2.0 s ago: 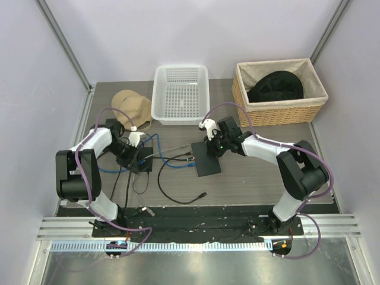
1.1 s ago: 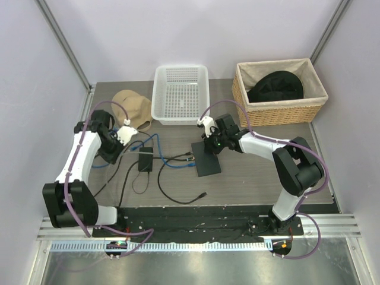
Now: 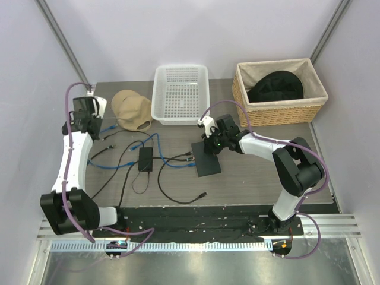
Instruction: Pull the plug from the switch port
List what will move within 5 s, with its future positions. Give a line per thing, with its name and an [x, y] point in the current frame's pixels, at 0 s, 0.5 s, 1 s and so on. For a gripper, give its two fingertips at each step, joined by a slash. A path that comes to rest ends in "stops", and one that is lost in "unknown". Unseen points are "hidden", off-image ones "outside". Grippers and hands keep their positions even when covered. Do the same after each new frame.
grey ethernet cable: [92, 131] [82, 131] [86, 136] [108, 153] stops
robot's left gripper: [87, 135]/[87, 135] [61, 123]/[61, 123] [81, 144]/[81, 144] [105, 144]/[117, 143] [166, 127]/[173, 129] [182, 140]/[190, 142] [185, 145]/[191, 148] [184, 151]/[190, 154] [185, 143]/[192, 146] [186, 147]/[192, 149] [188, 149]/[192, 151]

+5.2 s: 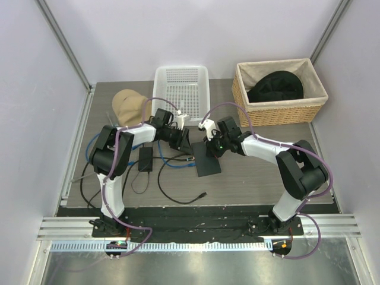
robot's left gripper: [189, 151]/[193, 152] [190, 151]/[193, 152] [191, 152]/[193, 153] [194, 153]/[194, 153] [194, 153]/[194, 153] [196, 152]/[196, 152] [197, 150]/[197, 150] [197, 150]/[198, 151] [198, 150]/[198, 151] [197, 149]/[197, 149] [196, 148]/[196, 148]

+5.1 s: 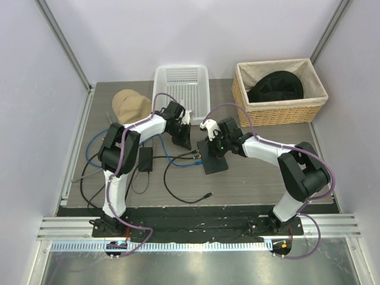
white plastic basket: [181, 96] [181, 95] [181, 94] [182, 95] [182, 95] [182, 95] [182, 95] [184, 95] [199, 98] [211, 100] [212, 100]
robot's left gripper: [190, 148]/[190, 148] [181, 147]/[186, 146] [192, 145]/[195, 144] [192, 151]/[195, 151] [192, 152]/[196, 154] [173, 141]/[178, 143] [150, 111]/[158, 110] [158, 116]/[165, 114] [179, 135]/[187, 135] [187, 121]/[197, 120] [155, 110]/[166, 110]
robot's right gripper: [210, 154]/[210, 154] [209, 154]/[209, 154] [209, 154]/[209, 154] [209, 154]/[209, 154] [210, 154]/[210, 154] [196, 116]/[200, 112] [201, 103]/[206, 101] [207, 102]/[213, 99] [197, 100]/[203, 97] [208, 67]/[215, 64] [175, 114]/[187, 106]

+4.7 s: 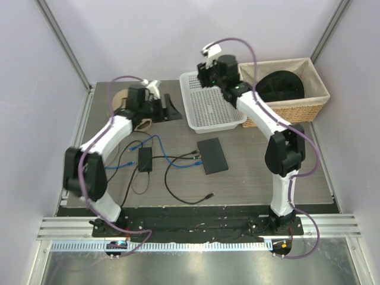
white plastic basket: [211, 100] [212, 100] [204, 97] [194, 93] [188, 90] stops
robot's left gripper: [171, 118]/[182, 116] [150, 119]/[161, 118] [148, 119]/[160, 117] [149, 119]/[160, 117] [154, 123]/[164, 121] [183, 144]/[190, 145] [191, 147]/[198, 147] [195, 147]/[199, 148] [196, 150]/[199, 151] [198, 150]/[201, 151] [199, 151]/[201, 152]
robot's right gripper: [196, 78]/[205, 74] [178, 117]/[189, 110] [181, 120]/[185, 116] [186, 127]/[189, 115] [197, 120]/[202, 102] [205, 147]/[207, 144] [211, 154]/[211, 154] stops

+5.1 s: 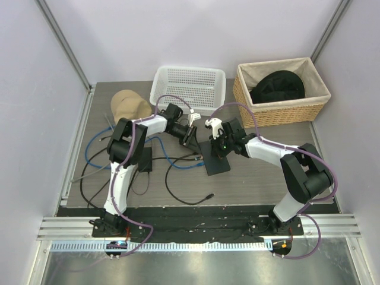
short black ethernet cable: [183, 182] [184, 182] [184, 188] [180, 183] [175, 167] [172, 158] [172, 158] [169, 155] [155, 143] [135, 140] [119, 144]
robot's left gripper: [200, 152]/[201, 152] [200, 152]/[200, 152] [196, 158]/[196, 158] [186, 142]/[186, 142] [159, 113]/[159, 113] [131, 91]/[138, 95] [158, 133]/[165, 138] [160, 137]/[164, 139] [155, 118]/[155, 118] [107, 109]/[107, 109] [120, 103]/[131, 107]

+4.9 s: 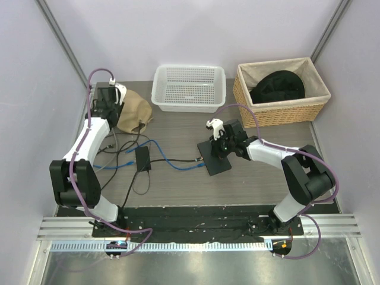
short black ethernet cable: [121, 144] [114, 145] stops
long black cable with metal plug: [137, 174] [137, 174] [137, 174] [137, 174] [137, 174] [137, 174] [137, 174] [137, 174] [135, 173] [130, 170] [129, 169]
robot's left gripper: [100, 115]/[111, 118] [183, 135]/[189, 139] [195, 153]/[199, 154] [201, 157]/[204, 158] [200, 159]/[203, 160] [201, 159]/[201, 159] [202, 157]/[202, 158] [201, 157]/[201, 158] [200, 158]/[200, 158] [182, 139]/[186, 143] [148, 122]/[156, 131]

